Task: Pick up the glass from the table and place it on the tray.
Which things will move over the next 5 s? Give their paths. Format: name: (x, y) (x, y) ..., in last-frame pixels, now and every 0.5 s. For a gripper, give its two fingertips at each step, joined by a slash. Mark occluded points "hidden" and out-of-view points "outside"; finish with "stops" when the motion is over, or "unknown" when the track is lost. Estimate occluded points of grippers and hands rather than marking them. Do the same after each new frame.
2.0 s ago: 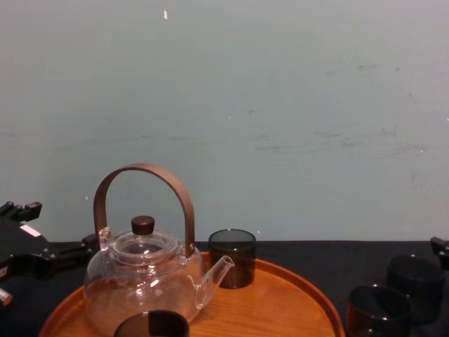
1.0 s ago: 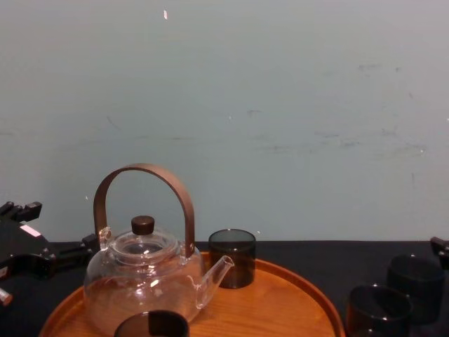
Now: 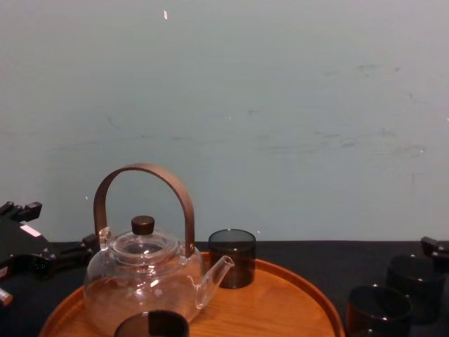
right gripper: (424, 245)/(448, 216) (399, 283)/(448, 243) (384, 312)/(433, 270) (379, 330)/(426, 295) (376, 331)/(422, 300) (371, 334)/(417, 308) (366, 336)/(412, 313) (357, 336)/(405, 310) (351, 336)/(400, 307) (348, 336)/(398, 309) (349, 336)/(396, 310)

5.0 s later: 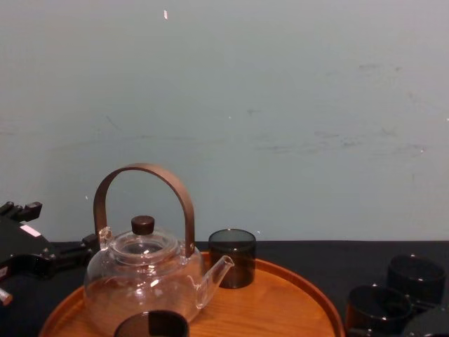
smoky glass cup: (379, 315) (379, 315) (375, 308) (363, 303) (347, 297) (320, 294) (286, 298) (264, 303) (252, 308) (244, 314) (241, 318)
right gripper: (349, 336)/(396, 310) (349, 336)/(395, 310) (348, 328)/(390, 301) (335, 323)/(375, 293) (319, 319)/(357, 284) (291, 317)/(330, 277) (257, 325)/(298, 284) (235, 333)/(277, 291) (223, 336)/(267, 303) (215, 336)/(258, 312) (212, 336)/(255, 321)

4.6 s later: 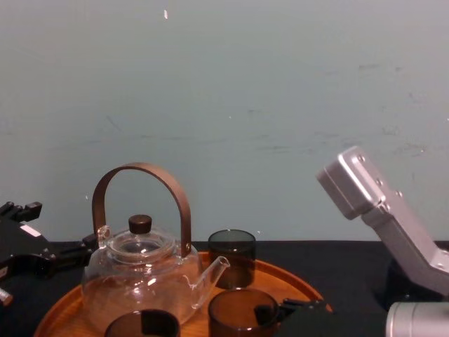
smoky glass cup: (243, 315) (241, 319) (239, 323) stops
right gripper: (214, 336)/(257, 314) (211, 336)/(255, 323) (209, 336)/(254, 327) (212, 336)/(258, 326) (235, 336)/(277, 327) (285, 336)/(322, 322) (358, 336)/(393, 316) (405, 333)/(435, 314) (412, 316)/(441, 291) (419, 298)/(447, 267) (412, 289)/(448, 256)

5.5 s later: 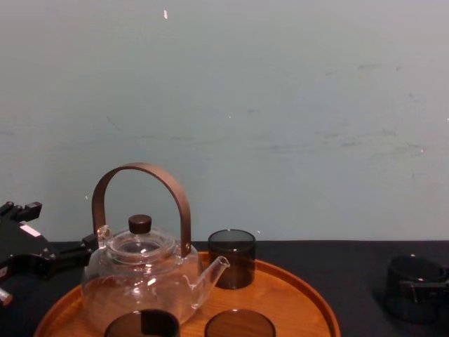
smoky glass cup: (415, 289) (415, 289) (414, 289) (412, 289) (411, 288) (404, 280) (380, 264) (346, 260) (316, 264) (298, 275) (292, 286)
right gripper: (402, 291)/(440, 260) (391, 286)/(431, 266) (389, 286)/(428, 267) (387, 285)/(425, 268) (385, 285)/(422, 268) (378, 276)/(414, 259) (354, 261)/(390, 242) (319, 258)/(354, 235) (290, 264)/(325, 238) (272, 275)/(306, 250) (266, 285)/(300, 259)

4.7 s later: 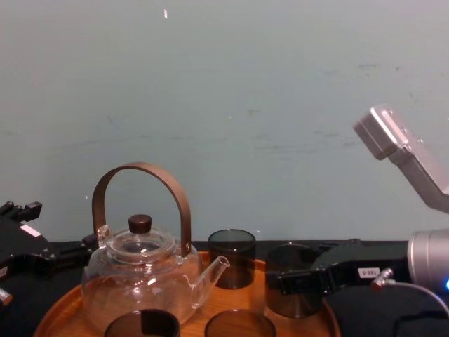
smoky glass cup: (294, 281) (291, 289) (289, 295) (288, 296) (288, 297) stops
right gripper: (268, 281)/(302, 255) (265, 288)/(298, 262) (262, 295)/(295, 269) (262, 296)/(294, 270) (263, 295)/(295, 269) (266, 290)/(301, 262) (283, 266)/(320, 237) (319, 224)/(357, 198) (377, 226)/(415, 200) (423, 236)/(448, 208) (435, 248)/(448, 217)

